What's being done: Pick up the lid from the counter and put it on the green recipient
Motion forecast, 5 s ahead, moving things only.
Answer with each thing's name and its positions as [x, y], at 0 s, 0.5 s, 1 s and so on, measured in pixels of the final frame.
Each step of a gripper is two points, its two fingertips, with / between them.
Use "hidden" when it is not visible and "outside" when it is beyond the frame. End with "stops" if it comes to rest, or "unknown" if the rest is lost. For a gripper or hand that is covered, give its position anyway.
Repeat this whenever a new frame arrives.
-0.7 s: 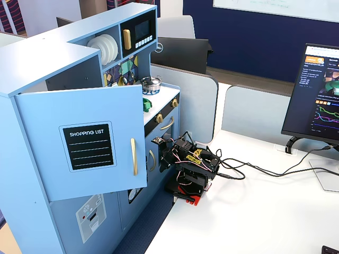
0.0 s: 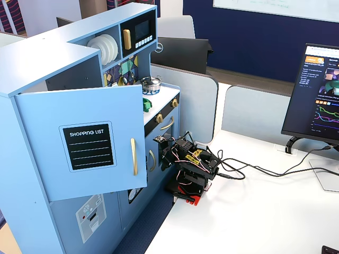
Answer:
green lid: [137, 103] [137, 103] [137, 103] [137, 103] [137, 103] [137, 102] [136, 98] [135, 87] [125, 84] [115, 88] hidden
black robot gripper: [162, 171]/[160, 169] [149, 131]/[149, 129] [143, 114]/[143, 111] [140, 111]/[142, 108] [138, 109]/[140, 104] [137, 107]/[139, 103] [137, 102]/[138, 100] [136, 92]/[137, 90] [128, 89]/[129, 87] [120, 94]/[121, 92] [119, 100]/[120, 98]

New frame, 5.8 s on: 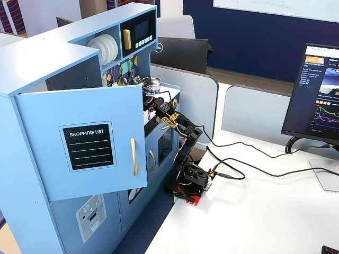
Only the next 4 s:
black robot gripper: [117, 110]/[119, 106] [118, 107]/[121, 103] [119, 104]/[123, 100] [132, 106]/[134, 102] [138, 131]/[138, 128] [151, 156]/[151, 154] [160, 171]/[159, 170] stops

